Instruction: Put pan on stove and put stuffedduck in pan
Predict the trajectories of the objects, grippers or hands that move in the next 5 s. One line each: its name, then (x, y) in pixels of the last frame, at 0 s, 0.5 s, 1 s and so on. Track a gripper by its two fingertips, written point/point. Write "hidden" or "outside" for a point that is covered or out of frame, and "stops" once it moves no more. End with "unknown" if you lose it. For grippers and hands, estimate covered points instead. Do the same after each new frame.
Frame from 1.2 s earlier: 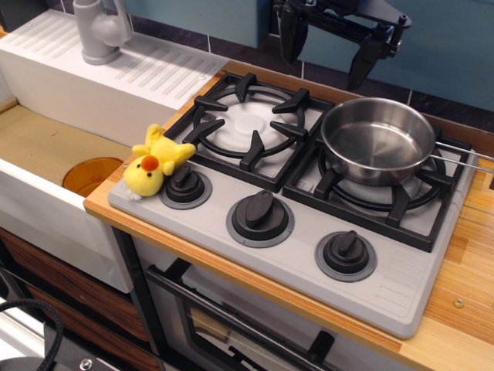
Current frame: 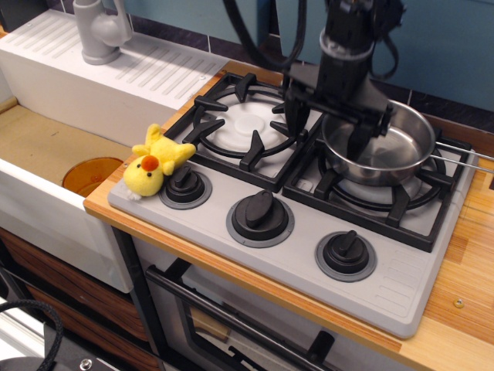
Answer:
steel pan with wire handle: (381, 142) (382, 145) (379, 151) (367, 153) (338, 112) (291, 72) (268, 79) (261, 99) (257, 105) stops
black robot gripper: (294, 136)/(353, 159) (307, 142)/(341, 156) (310, 144)/(328, 152) (301, 133)/(317, 139) (279, 87)/(294, 92) (236, 50)/(248, 55) (215, 60)/(228, 65) (209, 87)/(220, 93) (200, 94)/(221, 107) (192, 76)/(230, 101) (191, 70)/(235, 97)

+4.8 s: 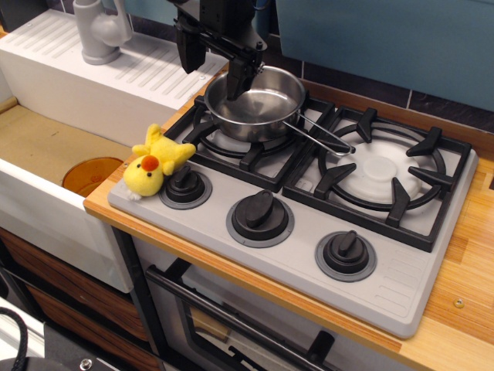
yellow stuffed duck: (156, 162) (156, 162) (156, 162) (156, 162) (156, 162) (149, 159) (141, 151) (137, 141) (137, 80) (183, 52) (225, 45)
black robot gripper: (190, 72)/(232, 100) (193, 67)/(238, 93) (157, 51)/(205, 77) (120, 106)/(172, 132) (103, 148)/(156, 174) (109, 167)/(155, 192) (108, 162)/(149, 183) (109, 154)/(139, 170) (110, 93)/(140, 111) (155, 65)/(186, 82) (198, 60)/(228, 77)

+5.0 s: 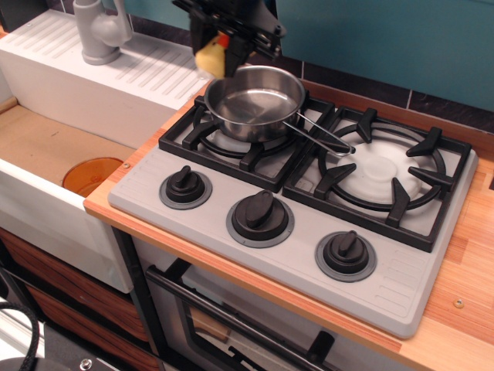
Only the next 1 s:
yellow stuffed duck: (225, 45) (236, 91) (239, 100)
black robot gripper: (198, 60)/(228, 77) (199, 51)/(248, 79) (209, 52)/(262, 83)

